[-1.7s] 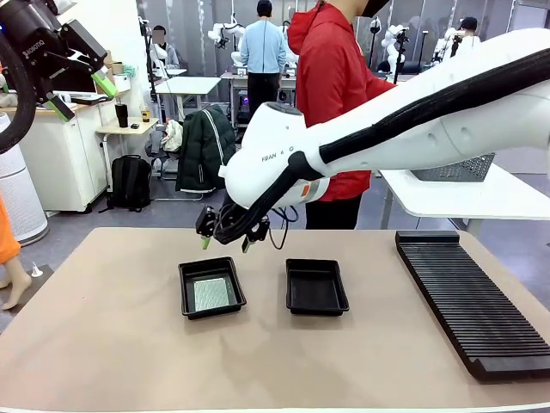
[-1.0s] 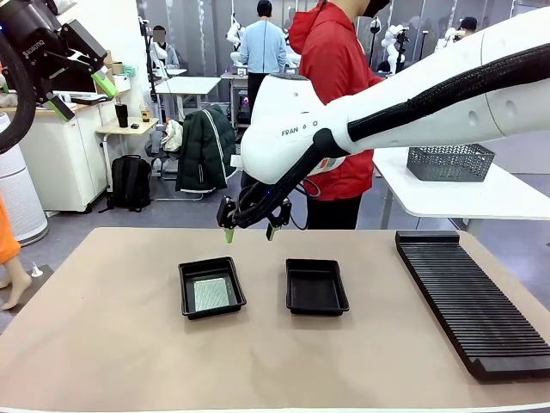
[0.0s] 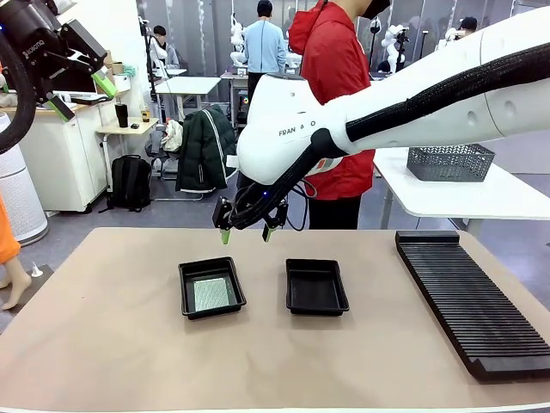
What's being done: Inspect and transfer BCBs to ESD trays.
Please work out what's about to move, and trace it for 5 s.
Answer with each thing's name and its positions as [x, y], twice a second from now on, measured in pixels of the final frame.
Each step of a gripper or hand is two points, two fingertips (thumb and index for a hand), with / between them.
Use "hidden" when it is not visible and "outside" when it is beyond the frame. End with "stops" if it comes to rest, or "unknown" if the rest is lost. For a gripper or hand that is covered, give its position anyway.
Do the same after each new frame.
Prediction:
hand on the left: outside outside outside [432, 112]/[434, 118] [433, 109]/[437, 115] [434, 106]/[440, 112] [430, 103]/[436, 112] [432, 106]/[436, 111] [432, 106]/[436, 108] [429, 102]/[432, 107] [425, 100]/[431, 106]
robot's left gripper: [112, 95]/[74, 117] [112, 95]/[74, 117] [126, 117]/[84, 135] [154, 177]/[110, 193] [182, 220]/[140, 235] [191, 253]/[151, 268] [195, 271]/[156, 283] [200, 280]/[161, 289] [202, 288]/[163, 296] [201, 289]/[163, 297] [198, 292]/[161, 300]
robot's right gripper: [263, 239]/[226, 240] [263, 239]/[226, 240] [270, 238]/[232, 234] [280, 239]/[244, 228] [283, 239]/[251, 220] stops

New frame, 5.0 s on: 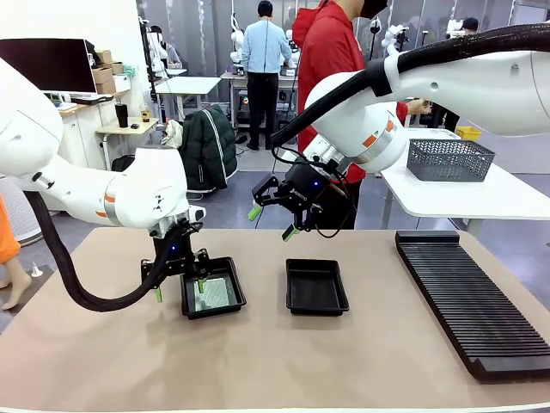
black plastic tray: [211, 287] [211, 287] [211, 287] [210, 287] [208, 287] [205, 284] [185, 273] [142, 270] [109, 277] [79, 286] [81, 293]
green circuit board: [211, 294] [211, 294] [211, 294] [210, 294] [208, 293] [205, 290] [186, 278] [145, 277] [112, 286] [82, 295] [84, 302]
green circuit board: hidden hidden hidden [478, 219] [475, 263] [473, 285] [472, 287] stops
hand on the left: [425, 100]/[431, 106] outside outside outside outside outside outside outside outside [280, 207]/[283, 216] outside
hand on the right: outside outside [367, 172]/[372, 179] [433, 192]/[441, 199] [476, 248]/[483, 256] [475, 270]/[481, 279] [474, 273]/[481, 282] [475, 271]/[492, 279] [431, 230]/[446, 237] [376, 181]/[384, 187] [374, 175]/[379, 180]
robot's left gripper: [198, 292]/[161, 300] [193, 293]/[165, 300] [191, 295]/[173, 300] [186, 296]/[178, 298] [182, 296]/[182, 296] [180, 292]/[178, 293] [162, 279]/[160, 279] [119, 274]/[118, 275] [73, 280]/[71, 280] [56, 289]/[55, 289] [58, 296]/[57, 296]

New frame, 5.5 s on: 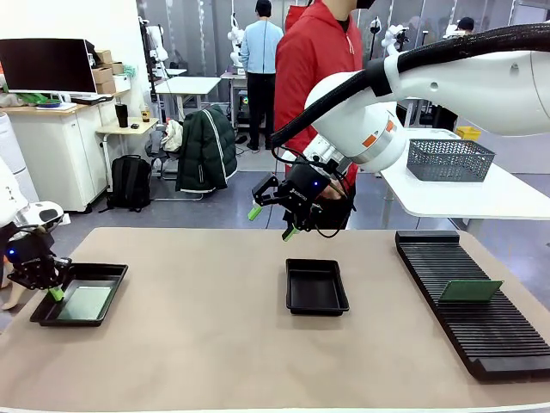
hand on the left: [341, 189]/[341, 199] outside [447, 149]/[454, 148] [445, 154]/[451, 157] [453, 150]/[459, 156] outside outside outside outside outside outside
robot's left gripper: [59, 298]/[57, 298] [64, 297]/[52, 299] [71, 288]/[43, 292] [58, 269]/[19, 270] [46, 234]/[3, 233] [43, 209]/outside stops
robot's right gripper: [282, 238]/[251, 219] [282, 238]/[251, 219] [282, 238]/[251, 219] [282, 238]/[251, 219] [282, 238]/[251, 219] [282, 238]/[251, 219] [282, 238]/[251, 219] [282, 238]/[251, 219] [282, 238]/[251, 219] [282, 238]/[251, 219] [308, 220]/[277, 206]

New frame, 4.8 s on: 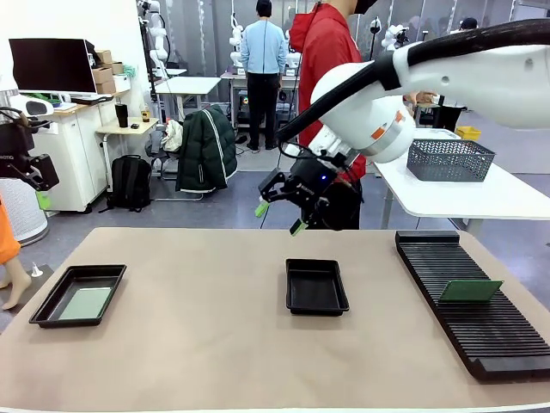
hand on the left: [430, 94]/[434, 99] outside outside [419, 100]/[423, 109] [420, 102]/[424, 110] [421, 103]/[425, 110] [423, 105]/[425, 112] stops
hand on the right: outside outside outside [412, 93]/[418, 98] [411, 94]/[417, 99] [410, 95]/[417, 100] [409, 95]/[416, 101] [405, 97]/[412, 103] [399, 99]/[406, 105] [392, 102]/[400, 107] [388, 103]/[396, 108]
robot's right gripper: [289, 233]/[257, 215] [350, 186]/[325, 176] [423, 133]/[410, 127] [479, 112]/[478, 116] [522, 115]/[540, 126] [539, 131]/outside [543, 133]/outside [543, 134]/outside [532, 142]/outside [509, 182]/[543, 205] [488, 215]/[518, 241]

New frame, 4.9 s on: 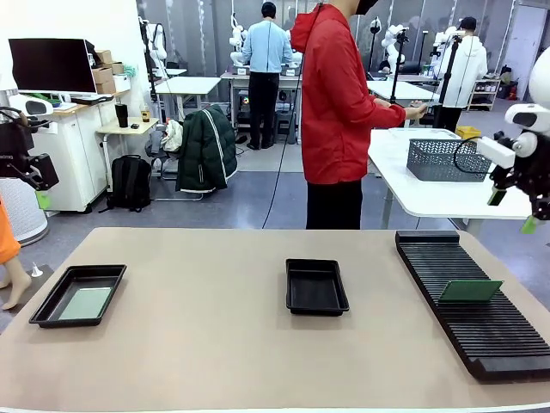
hand on the left: [426, 106]/[425, 113] [425, 102]/[426, 108] [421, 97]/[425, 107] [422, 106]/[426, 113] [412, 104]/[414, 113] [396, 130]/[395, 139] [379, 157]/[376, 164] [375, 170]/[372, 179] [358, 190]/[355, 196] [348, 201]/[346, 205] [347, 204]/[344, 210]
hand on the right: [388, 103]/[396, 108] [387, 103]/[394, 108] outside [396, 93]/[403, 99] [404, 116]/[402, 123] [409, 126]/[412, 130] [415, 136]/[421, 137] [416, 136]/[424, 138] outside outside outside
robot's right gripper: [492, 208]/[522, 234] [479, 237]/[507, 264] [471, 256]/[495, 285] [467, 269]/[489, 298] [466, 272]/[485, 301] [466, 272]/[485, 301] [467, 275]/[483, 300] [468, 278]/[479, 297] [470, 285]/[476, 295] [473, 288]/[474, 290] [473, 288]/[473, 289]

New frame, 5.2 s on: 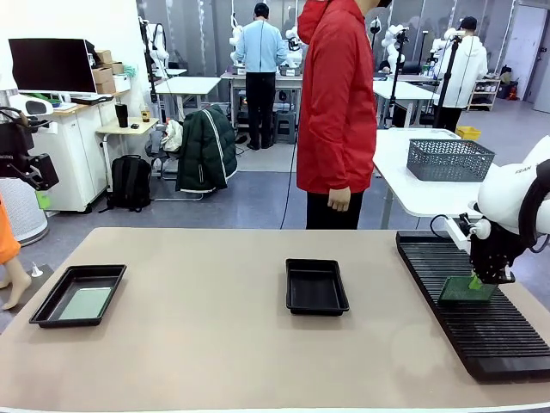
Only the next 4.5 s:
green circuit board: [469, 289] [477, 249] [498, 202] [516, 177] [521, 171] [520, 172] [510, 181] [478, 203] [434, 222] [381, 245]
hand on the left: [348, 205]/[345, 211] [363, 208]/[359, 214] [367, 211]/[363, 217] [373, 203]/[369, 209] [370, 197]/[366, 203] [363, 197]/[360, 203] stops
robot's right gripper: [473, 287]/[473, 287] [479, 242]/[479, 242] [501, 195]/[502, 195] [524, 170]/[525, 171] [525, 167]/[526, 168] [525, 168]/[526, 168] [514, 179]/[514, 179] [480, 199]/[480, 199] [438, 215]/[438, 215] [381, 247]/[380, 246]

